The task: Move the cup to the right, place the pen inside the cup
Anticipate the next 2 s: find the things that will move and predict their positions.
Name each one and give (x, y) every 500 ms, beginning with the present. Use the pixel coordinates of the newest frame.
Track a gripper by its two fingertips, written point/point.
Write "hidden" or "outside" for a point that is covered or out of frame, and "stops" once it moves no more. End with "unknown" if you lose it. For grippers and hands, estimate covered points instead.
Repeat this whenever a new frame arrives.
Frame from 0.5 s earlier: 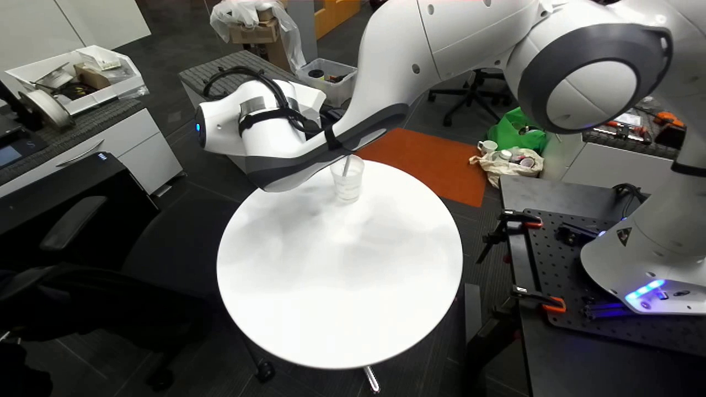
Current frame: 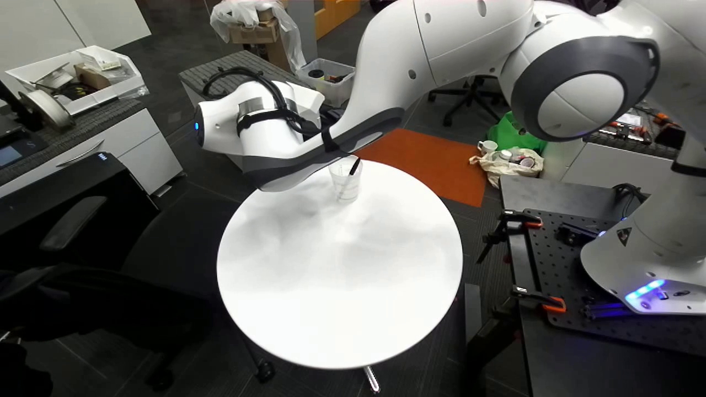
gripper: (335, 139)/(354, 147) (329, 138)/(351, 151) (327, 136)/(344, 157) (315, 141)/(322, 169) (288, 155)/(282, 185)

